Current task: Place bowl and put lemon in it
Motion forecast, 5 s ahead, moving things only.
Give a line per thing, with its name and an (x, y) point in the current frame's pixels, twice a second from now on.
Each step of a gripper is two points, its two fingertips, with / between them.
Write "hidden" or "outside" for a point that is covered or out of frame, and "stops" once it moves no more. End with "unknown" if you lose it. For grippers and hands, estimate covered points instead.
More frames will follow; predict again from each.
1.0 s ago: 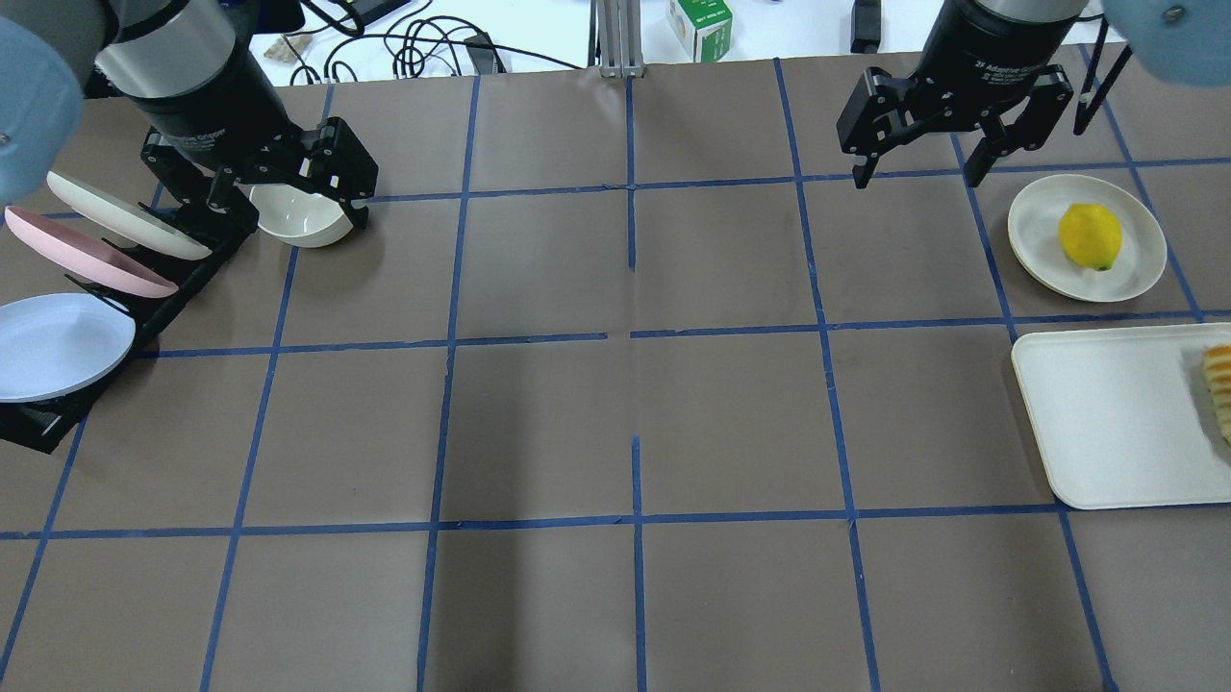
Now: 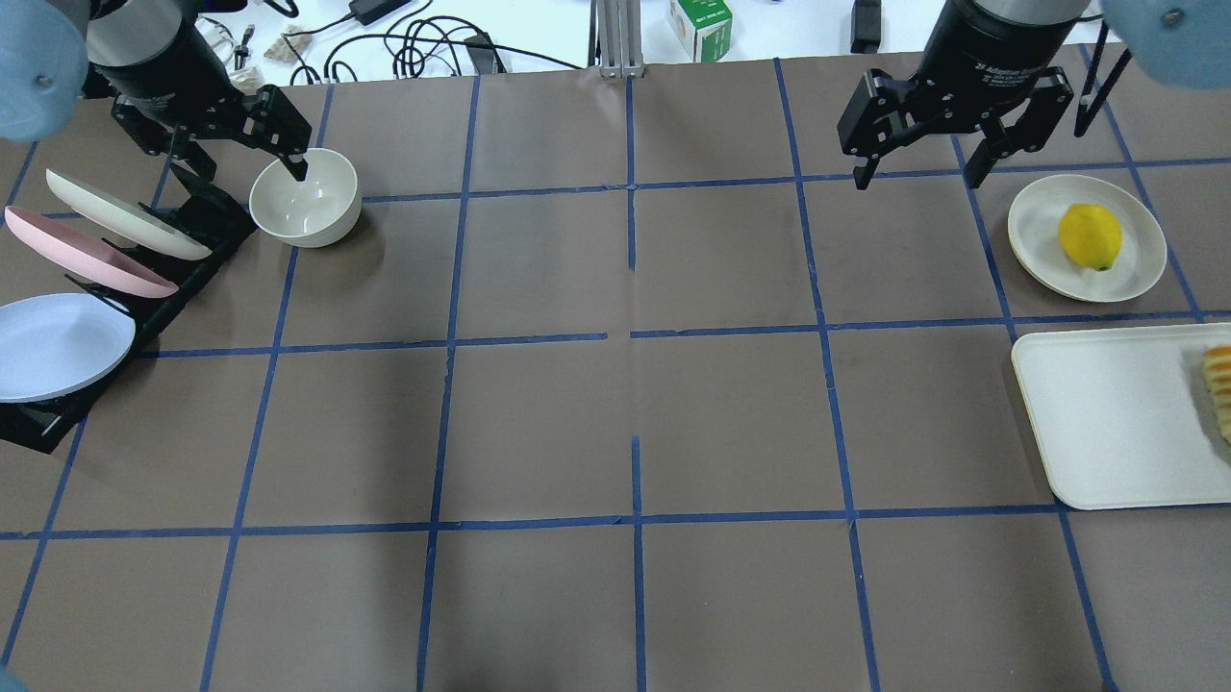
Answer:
white bowl: (306, 196) (306, 196) (306, 196) (306, 196) (306, 196) (306, 196) (315, 195) (321, 201) (322, 206) (326, 209) (345, 203)
yellow lemon: (1091, 236) (1091, 236) (1091, 236) (1091, 236) (1091, 236) (1091, 236) (1091, 236) (1094, 238) (1098, 227) (1090, 194) (1044, 172)
robot's left gripper: (219, 175)/(303, 174) (203, 162)/(274, 168) (216, 167)/(276, 178) (234, 192)/(291, 201) (241, 205)/(300, 208) (246, 212)/(304, 212) (266, 217)/(298, 216) (281, 214)/(281, 214) (270, 201)/(270, 201) (275, 205)/(275, 205) (273, 195)/(273, 195)
robot's right gripper: (862, 184)/(963, 183) (862, 183)/(963, 182) (865, 191)/(963, 190) (966, 157)/(1057, 164) (1051, 163)/(1132, 159) (1081, 199)/(1153, 193) (1071, 227)/(1137, 223) (1065, 232)/(1121, 229) (1082, 221)/(1128, 219) (1074, 183)/(1124, 181) (1009, 164)/(1064, 166)

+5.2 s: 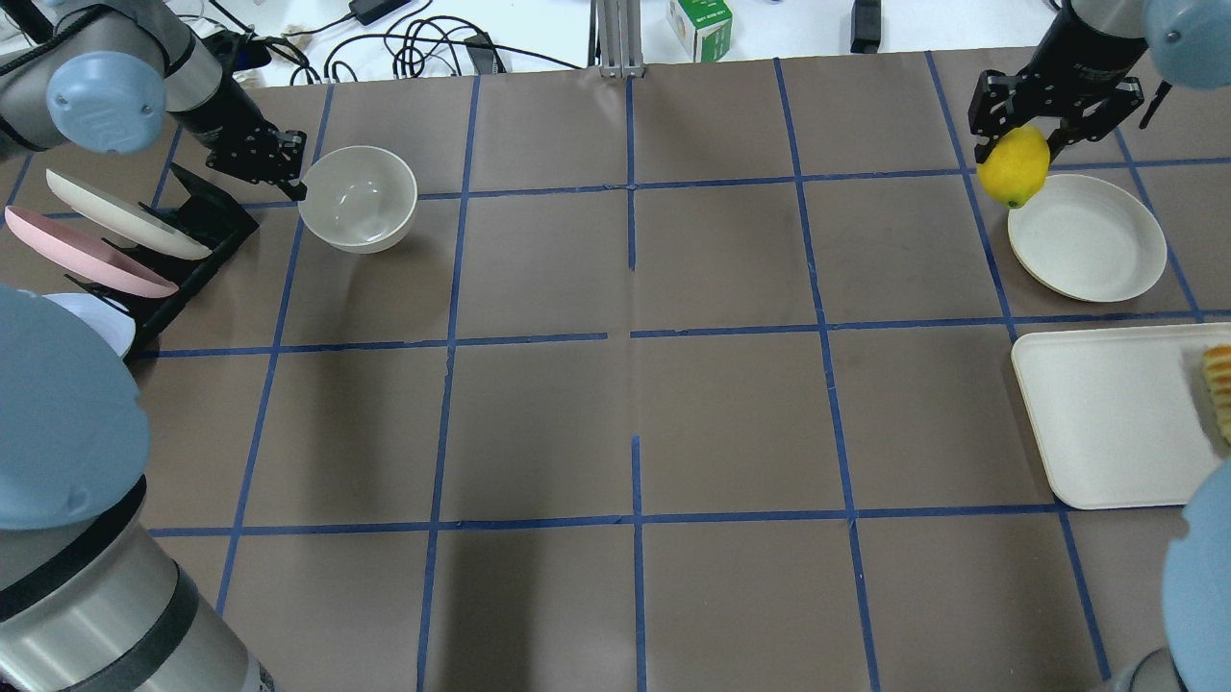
white bowl: (358, 198) (470, 237) (583, 276) (636, 299) stops
yellow lemon: (1014, 165) (955, 168) (895, 172) (845, 183) (795, 203) (707, 240) (635, 284) (631, 310) (635, 321) stops
robot's left gripper: (302, 195)/(302, 195) (450, 214)/(450, 214) (555, 279)/(555, 279) (579, 306)/(579, 306) (505, 277)/(550, 265) (363, 228)/(446, 219) (299, 221)/(392, 216) (289, 217)/(383, 213) (282, 201)/(379, 197) stops
robot's right gripper: (982, 158)/(1039, 162) (932, 152)/(989, 158) (869, 159)/(926, 167) (819, 175)/(875, 185) (772, 195)/(827, 202) (677, 228)/(728, 234) (609, 278)/(657, 281) (611, 308)/(657, 311) (616, 317)/(662, 319) (607, 300)/(675, 304) (687, 232)/(766, 239)

